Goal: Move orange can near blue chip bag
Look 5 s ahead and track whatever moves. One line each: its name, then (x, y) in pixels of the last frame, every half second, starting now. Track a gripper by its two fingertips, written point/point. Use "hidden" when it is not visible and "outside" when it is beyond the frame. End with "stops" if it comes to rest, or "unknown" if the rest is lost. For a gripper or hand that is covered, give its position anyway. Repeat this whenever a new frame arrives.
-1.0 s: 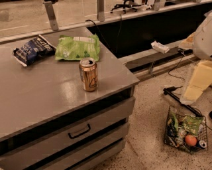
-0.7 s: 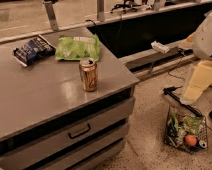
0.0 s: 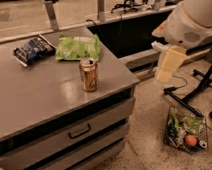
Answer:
orange can: (88, 75) (88, 75) (88, 75) (88, 75) (88, 75) (88, 75) (87, 74) (84, 72) (79, 69) (68, 57) (63, 53)
robot gripper: (159, 83)/(153, 34) (135, 78)/(135, 31) (114, 78)/(119, 36) (108, 80)/(112, 39) (102, 81)/(105, 42) (96, 83)/(96, 48) (90, 79)/(90, 55) (85, 74)/(85, 59) (80, 71)/(80, 55) (67, 58)/(68, 43) (62, 55)/(62, 40)

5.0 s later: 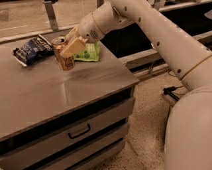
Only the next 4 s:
orange can: (63, 53) (57, 56) (49, 57) (45, 54) (42, 53) (40, 53) stops
robot gripper: (62, 55)/(62, 40) (55, 58)/(56, 43) (47, 59)/(48, 44) (42, 55)/(44, 42) (39, 55)/(41, 41) (37, 55)/(39, 41) (36, 55)/(38, 41) (36, 60)/(41, 35) (38, 61)/(44, 30)

